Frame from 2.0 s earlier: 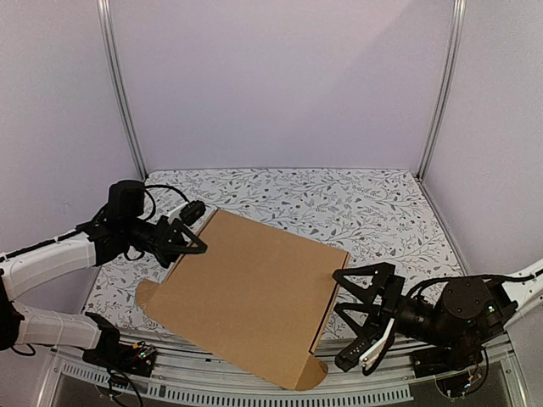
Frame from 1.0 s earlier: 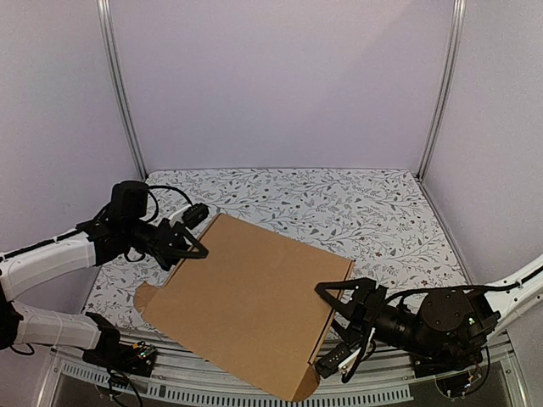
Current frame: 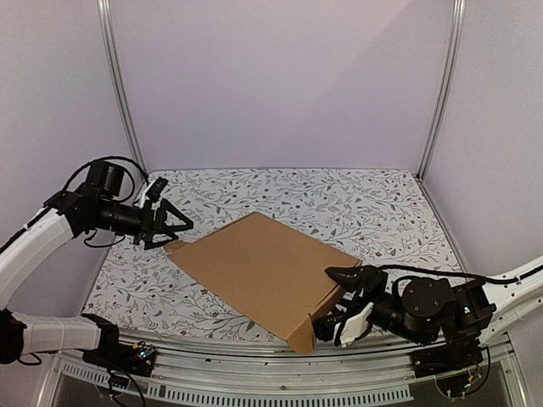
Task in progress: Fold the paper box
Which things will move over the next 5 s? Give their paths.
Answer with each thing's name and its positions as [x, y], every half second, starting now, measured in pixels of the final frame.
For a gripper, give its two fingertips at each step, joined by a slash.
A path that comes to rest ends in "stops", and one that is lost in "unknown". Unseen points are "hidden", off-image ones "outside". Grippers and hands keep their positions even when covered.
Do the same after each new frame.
brown cardboard box: [266, 276] [267, 255] [266, 246] [263, 252] [264, 253] [267, 255] [270, 259] [272, 262] stops
robot's left gripper: [178, 239]/[192, 225] [157, 215]/[175, 208] [166, 219]/[182, 214] [177, 219]/[186, 216] [189, 219]/[191, 219] [196, 223]/[196, 223] [204, 225]/[204, 225] [209, 229]/[209, 229] [211, 230]/[211, 230] [211, 233]/[211, 233] [211, 236]/[212, 236]
robot's right gripper: [324, 296]/[327, 270] [319, 273]/[325, 245] [313, 274]/[314, 252] [314, 284]/[311, 263] [313, 283]/[312, 263] [315, 286]/[316, 266] [315, 290]/[317, 269] [316, 294]/[318, 273] [315, 297]/[318, 276] stops

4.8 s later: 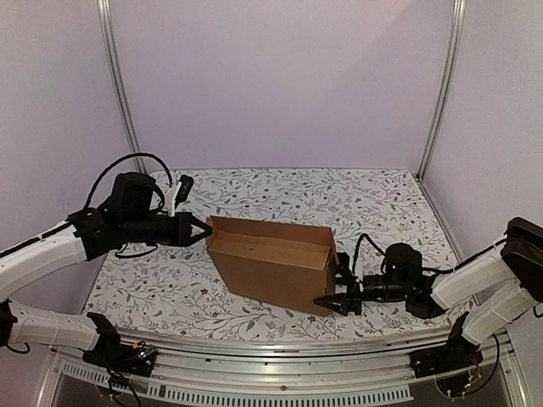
brown cardboard box: [273, 265] [273, 266] [274, 267] [277, 265] [276, 263] [274, 262] [272, 260] [274, 261] [275, 259] [277, 256] [280, 254]
robot's left gripper: [211, 235]/[211, 235] [211, 238]/[212, 238] [213, 241]/[213, 241] [212, 246]/[213, 246] [209, 245]/[209, 245] [209, 243]/[209, 243] [212, 241]/[212, 241] [214, 242]/[214, 242] [213, 243]/[214, 243] [214, 242]/[214, 242] [218, 240]/[219, 240]
robot's right gripper: [315, 298]/[319, 277] [314, 300]/[318, 279] [315, 300]/[320, 279] [320, 287]/[336, 258] [330, 275]/[347, 246] [336, 245]/[355, 221] [327, 254]/[349, 227] [337, 238]/[358, 221] [341, 237]/[352, 228] [340, 228]/[340, 228] [341, 230]/[341, 230]

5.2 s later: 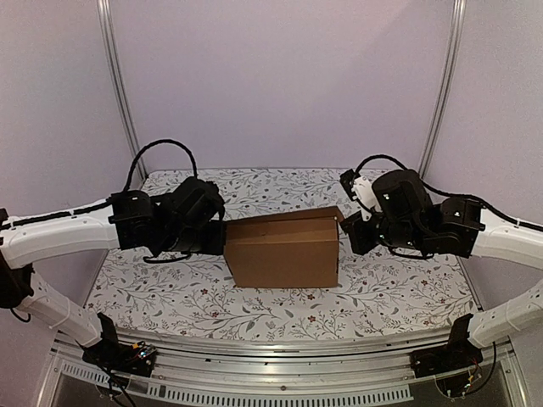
brown cardboard box: [283, 251] [287, 250] [290, 250] [291, 251] [294, 251] [297, 252] stops
robot's left gripper: [221, 240]/[221, 240] [224, 240]/[225, 240] [228, 240]/[228, 240] [229, 241]/[230, 241] [232, 241]/[233, 241] [238, 240]/[239, 240] stops
robot's right gripper: [341, 225]/[341, 225] [343, 223]/[343, 223] [346, 221]/[346, 221] [347, 223]/[347, 223] [348, 228]/[348, 228] [356, 229]/[356, 229] [357, 231]/[357, 231] [354, 236]/[354, 236] [347, 238]/[356, 237] [351, 226]/[365, 223] [353, 228]/[358, 227]

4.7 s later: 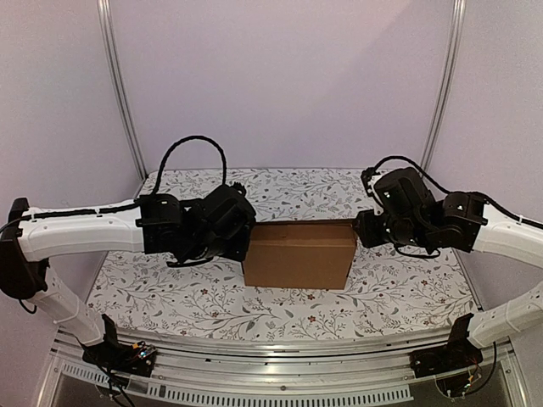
brown cardboard box: [298, 254] [297, 254] [296, 254] [297, 255] [300, 256] [304, 254] [309, 252] [312, 252] [311, 251] stops
robot's left gripper: [239, 240]/[240, 240] [239, 240]/[239, 240] [239, 240]/[240, 240] [239, 239]/[240, 239] [241, 239]/[242, 239] [246, 237]/[247, 237] [250, 236]/[253, 237] [244, 249]/[265, 253] [239, 254]/[261, 258] [250, 207]/[250, 207] [268, 240]/[268, 240]
robot's right gripper: [353, 224]/[365, 222] [354, 227]/[354, 227] [352, 234]/[352, 234] [346, 237]/[354, 236] [341, 214]/[359, 210] [311, 204]/[311, 204] [306, 216]/[306, 216] [309, 221]/[309, 221] [308, 221]/[308, 221] stops

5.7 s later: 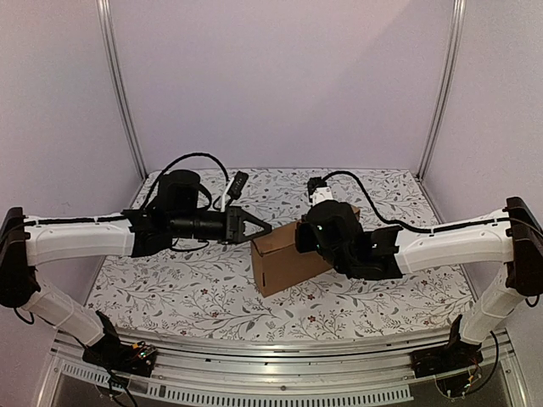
brown cardboard box: [305, 251] [305, 250] [304, 250] [303, 249] [303, 249] [305, 249] [305, 249] [305, 249] [305, 249] [293, 242] [278, 235]
robot's left gripper: [270, 229]/[270, 229] [273, 245]/[273, 245] [271, 245]/[271, 245] [271, 245]/[271, 245] [271, 244]/[271, 244] [270, 244]/[271, 244] [268, 233]/[269, 233] [253, 202]/[253, 202] [259, 231]/[259, 231] [261, 245]/[261, 245] [258, 247]/[258, 247]
robot's right gripper: [302, 220]/[302, 220] [301, 219]/[301, 219] [324, 199]/[324, 199] [351, 182]/[351, 182] [350, 202]/[350, 202] [353, 187]/[353, 187] [360, 199]/[360, 199] [367, 249]/[367, 249] [347, 258]/[347, 258] [317, 243]/[317, 243] [291, 239]/[291, 239]

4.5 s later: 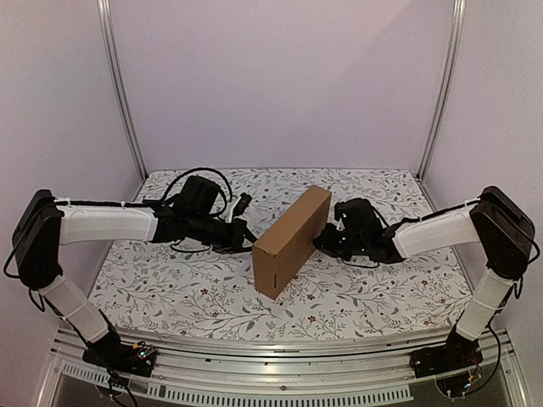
brown cardboard box: [292, 242] [277, 235] [277, 235] [274, 237] [271, 239] [263, 247] [257, 252] stops
robot's left gripper: [260, 246]/[260, 246] [258, 247]/[258, 247] [253, 235]/[253, 235] [260, 232]/[261, 232] [274, 230]/[275, 230] [273, 233]/[274, 233] [247, 221]/[256, 221] [195, 234]/[225, 231] [160, 213]/[193, 208] [132, 172]/[168, 171] [136, 183]/[169, 196]
robot's right gripper: [315, 242]/[315, 242] [291, 239]/[291, 239] [295, 253]/[295, 253] [286, 267]/[286, 267] [279, 266]/[279, 266] [306, 264]/[306, 264] [314, 264]/[316, 264] [309, 221]/[338, 218] [344, 177]/[380, 174] [381, 171]/[418, 168] [405, 176]/[444, 169]

